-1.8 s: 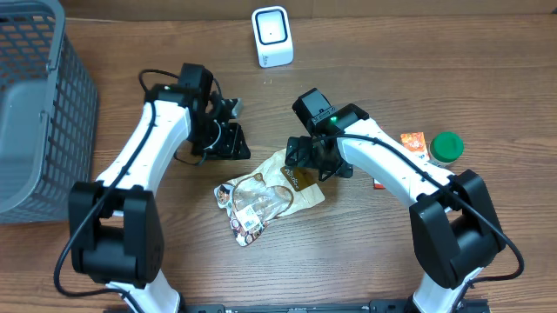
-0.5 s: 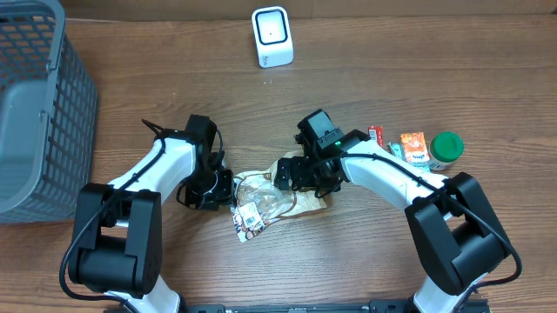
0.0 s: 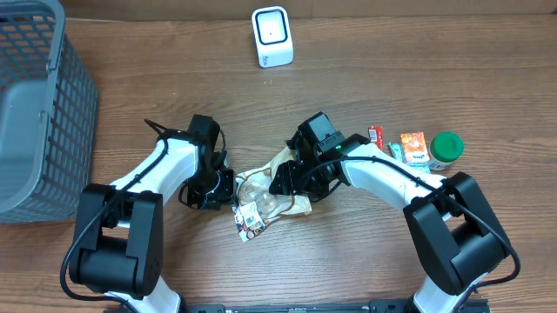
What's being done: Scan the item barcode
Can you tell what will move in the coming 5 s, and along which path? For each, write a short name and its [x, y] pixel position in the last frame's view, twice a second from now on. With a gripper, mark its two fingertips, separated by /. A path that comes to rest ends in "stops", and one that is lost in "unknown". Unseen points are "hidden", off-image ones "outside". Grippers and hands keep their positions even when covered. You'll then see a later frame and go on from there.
beige snack pouch with clear window: [270, 193] [269, 193] [263, 190] [262, 170] [256, 70] hidden hidden hidden hidden hidden hidden
robot's left gripper: [223, 206]/[235, 205] [221, 206]/[234, 205] [176, 153]/[199, 148] [155, 153]/[195, 144] stops
robot's right gripper: [272, 192]/[289, 193] [271, 193]/[282, 194] [272, 191]/[279, 192] [272, 185]/[279, 185] [275, 73]/[283, 68] outside outside [267, 12]/[272, 5] [270, 12]/[276, 5] [286, 0]/outside [344, 117]/[352, 113]

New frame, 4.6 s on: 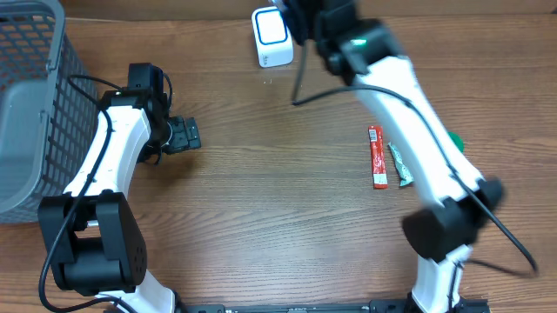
robot's right gripper: [302, 6]/outside [347, 129]/[355, 126] [348, 150]/[385, 138] [344, 136]/[380, 123] [341, 126]/[377, 113] [339, 124]/[376, 110] [364, 96]/[413, 76] [418, 131]/[485, 104] [437, 227]/[505, 201] [409, 197]/[476, 171] [378, 183]/[424, 165]

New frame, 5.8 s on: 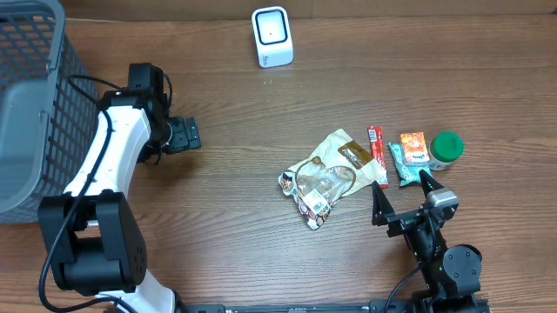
robot's left gripper: [154, 153]/[195, 144] [154, 153]/[195, 144] [139, 130]/[185, 121] [75, 159]/[141, 150] [84, 227]/[147, 219] [61, 192]/[133, 194] [119, 170]/[171, 169] [141, 185]/[187, 181] stops

